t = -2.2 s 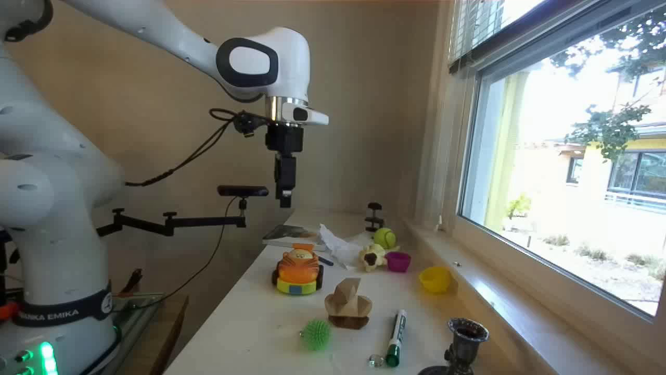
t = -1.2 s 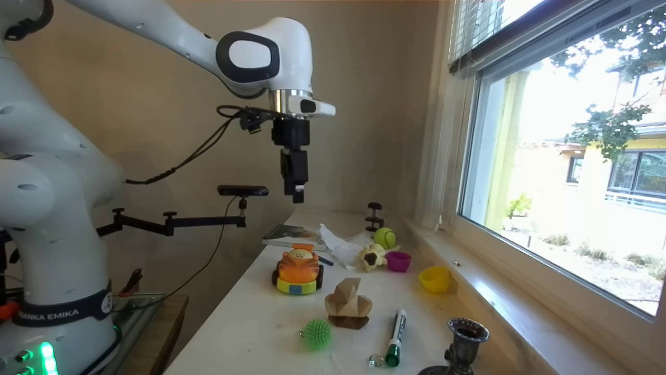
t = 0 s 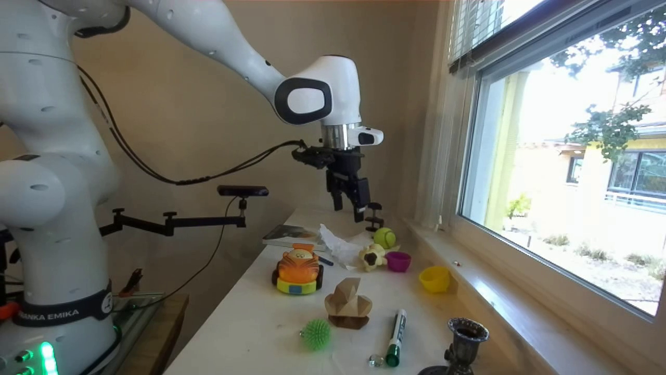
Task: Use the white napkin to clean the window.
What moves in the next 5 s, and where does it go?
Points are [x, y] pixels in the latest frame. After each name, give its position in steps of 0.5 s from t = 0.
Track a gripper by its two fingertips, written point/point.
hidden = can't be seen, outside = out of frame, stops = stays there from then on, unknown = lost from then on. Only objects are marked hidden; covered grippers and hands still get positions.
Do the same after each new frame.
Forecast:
white napkin: [347, 248] [347, 248] [347, 248] [347, 248] [347, 248] [347, 248] [347, 248] [347, 248] [348, 248] [349, 234] [354, 216]
small plush dog: [373, 256] [373, 256] [373, 256] [373, 256] [373, 256] [373, 256] [373, 256] [373, 256] [373, 256] [366, 251] [360, 250]
gripper: [358, 222]/[340, 211] [362, 225]/[343, 214] [364, 228]/[347, 216] [362, 236]/[349, 223] [359, 244]/[350, 229] [359, 251]/[352, 236] [360, 253]/[354, 238] [359, 252]/[356, 245] [358, 246]/[358, 246] [357, 227]/[357, 227] [361, 205]/[361, 205]

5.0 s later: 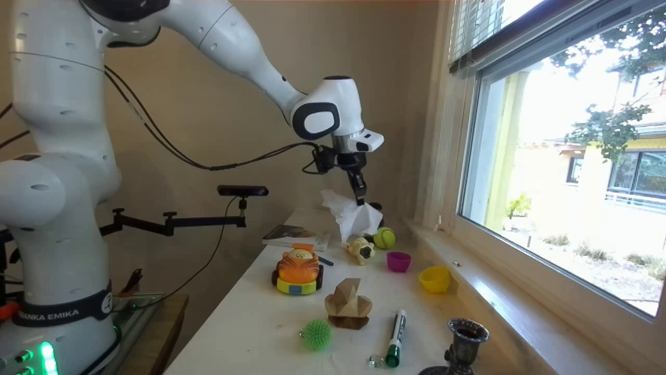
white napkin: [354, 216] [361, 209] [370, 203] [381, 196] [387, 196] [386, 197] [386, 197] [388, 196] [394, 189] [403, 169] [413, 150]
gripper: [361, 205]/[361, 205] [363, 196]/[363, 196] [372, 187]/[372, 187] [379, 180]/[379, 180] [382, 180]/[382, 180] [382, 180]/[382, 180] [382, 180]/[382, 180] [382, 180]/[382, 180] [391, 172]/[390, 172] [398, 158]/[398, 158] [407, 130]/[407, 131]

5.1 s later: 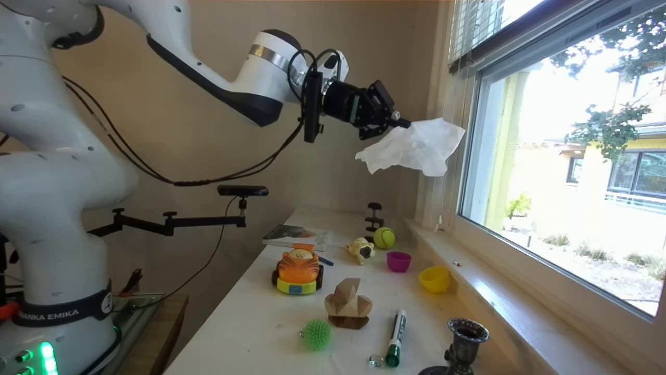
white napkin: [414, 147] [426, 135] [435, 127] [445, 123] [457, 125] [466, 124] [476, 122] [488, 115] [495, 116] [501, 116] [504, 117]
gripper: [408, 127]/[408, 128] [420, 111]/[419, 112] [427, 103]/[426, 104] [437, 99]/[437, 100] [450, 101]/[450, 102] [459, 101]/[458, 102] [468, 98]/[468, 98] [481, 88]/[481, 89] [501, 83]/[501, 84] stops

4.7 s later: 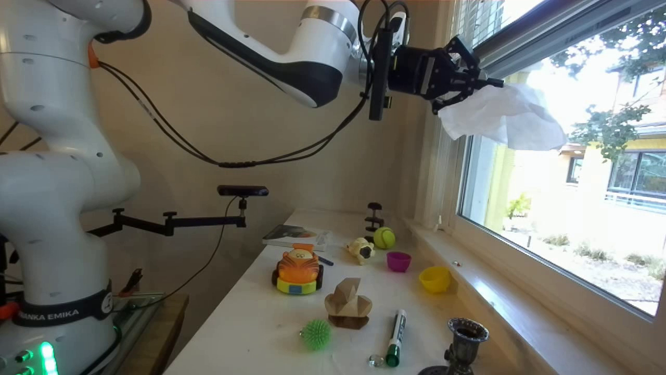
white napkin: [504, 117] [509, 106] [521, 86] [529, 82] [544, 73] [570, 59] [604, 35] [612, 18] [609, 21] [607, 43] [604, 66]
gripper: [501, 87]/[501, 88] [504, 84]/[504, 85] [518, 53]/[518, 53] [526, 54]/[526, 55] [537, 46]/[537, 47] [567, 22]/[567, 23] outside outside outside outside [588, 24]/[587, 24]

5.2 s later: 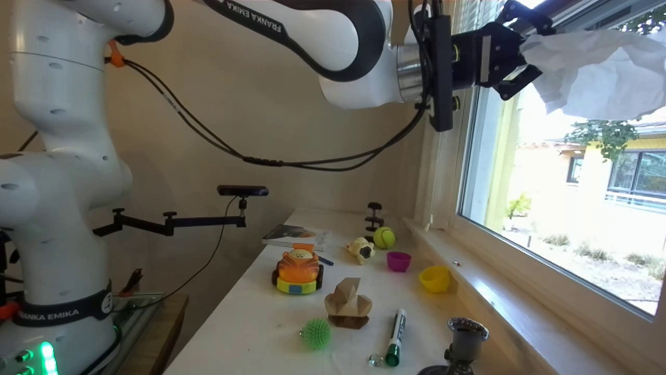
white napkin: [603, 75] [596, 81] [582, 93] [563, 109] [546, 126] [533, 142] [528, 151] [527, 157] [527, 160] [533, 103] [540, 44]
gripper: [587, 39]/[587, 40] [588, 53]/[588, 53] [579, 65]/[579, 65] [564, 82]/[563, 82] [549, 101]/[548, 102] [537, 118]/[537, 118] [533, 127]/[533, 127] [532, 134]/[532, 134] [531, 135]/[531, 135] [540, 77]/[540, 78] [539, 13]/[538, 14]

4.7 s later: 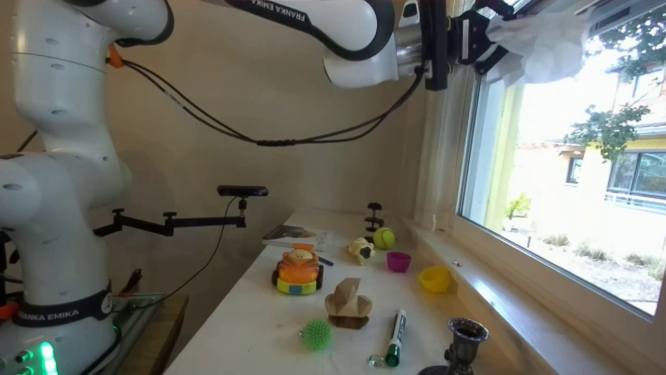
white napkin: [540, 46] [540, 43] [541, 43] [540, 44] [523, 92] [506, 144] [496, 156] [494, 134] [502, 115] [521, 123] [529, 146]
gripper: [540, 25]/[539, 25] [540, 23]/[540, 24] [542, 26]/[541, 27] [540, 29]/[539, 29] [508, 119]/[507, 120] [501, 143]/[501, 144] [496, 146]/[496, 147] [497, 122]/[497, 123] [507, 87]/[507, 88] [524, 90]/[524, 91] [523, 117]/[523, 117]

